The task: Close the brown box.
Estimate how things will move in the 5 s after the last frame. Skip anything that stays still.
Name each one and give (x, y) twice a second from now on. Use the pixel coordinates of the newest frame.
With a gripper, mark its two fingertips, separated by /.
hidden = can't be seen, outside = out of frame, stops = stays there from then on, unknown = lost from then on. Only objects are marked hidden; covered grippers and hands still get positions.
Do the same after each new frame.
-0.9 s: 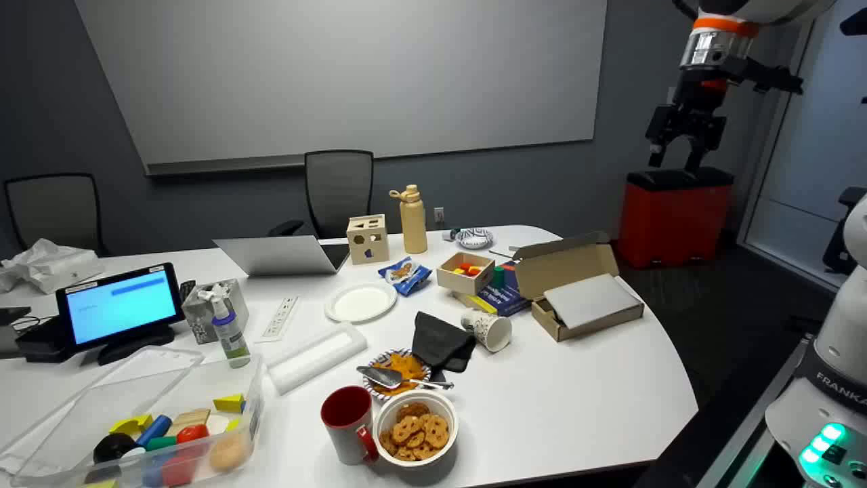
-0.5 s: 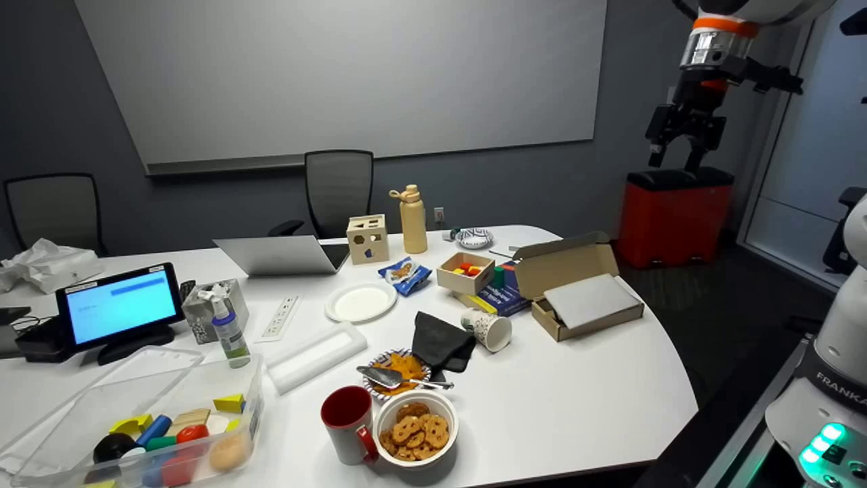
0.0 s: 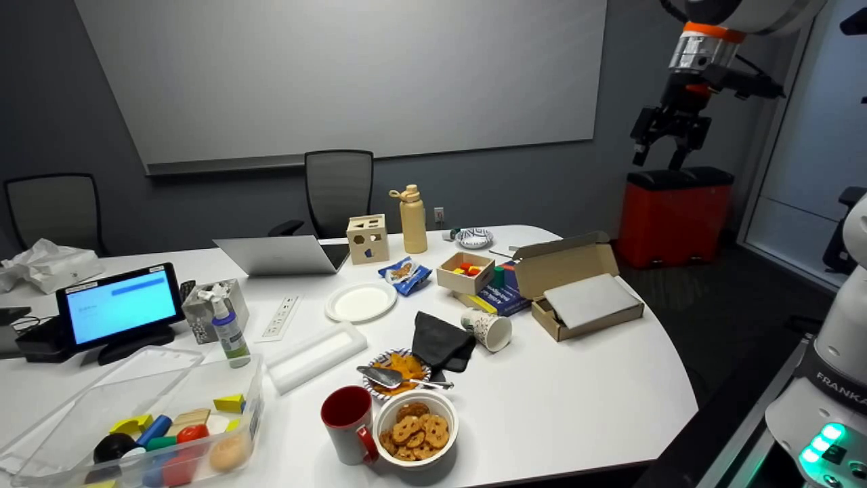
gripper: (673, 170)/(640, 167) (625, 182)/(593, 177) (589, 196)/(560, 193) (581, 216)/(554, 218) (587, 235)/(560, 238) (588, 240)/(561, 244) (573, 226)/(548, 229) (575, 241)/(550, 246) (579, 248)/(553, 252) (602, 250)/(573, 256) (615, 257)/(584, 266)

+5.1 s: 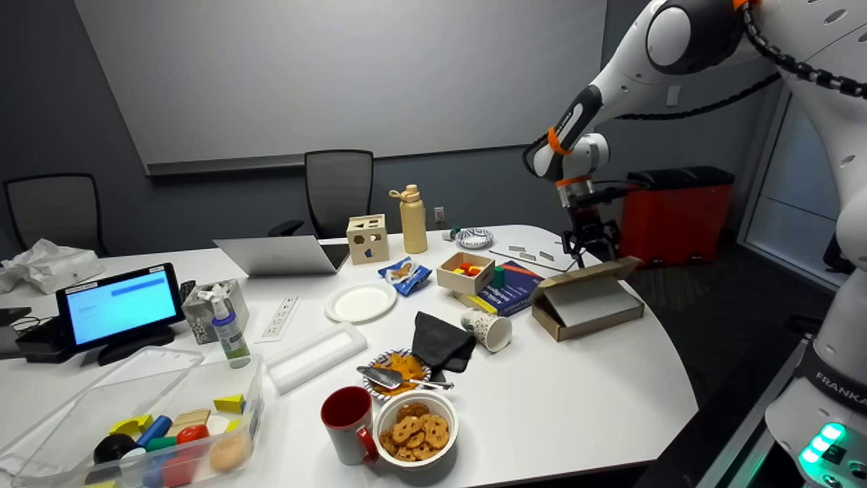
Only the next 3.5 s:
gripper: (616, 259)/(586, 268) (626, 274)/(595, 283) (629, 288)/(601, 299) (632, 293)/(604, 306) (635, 292)/(608, 305) (625, 287)/(597, 299) (609, 272)/(582, 283) (608, 254)/(580, 265)

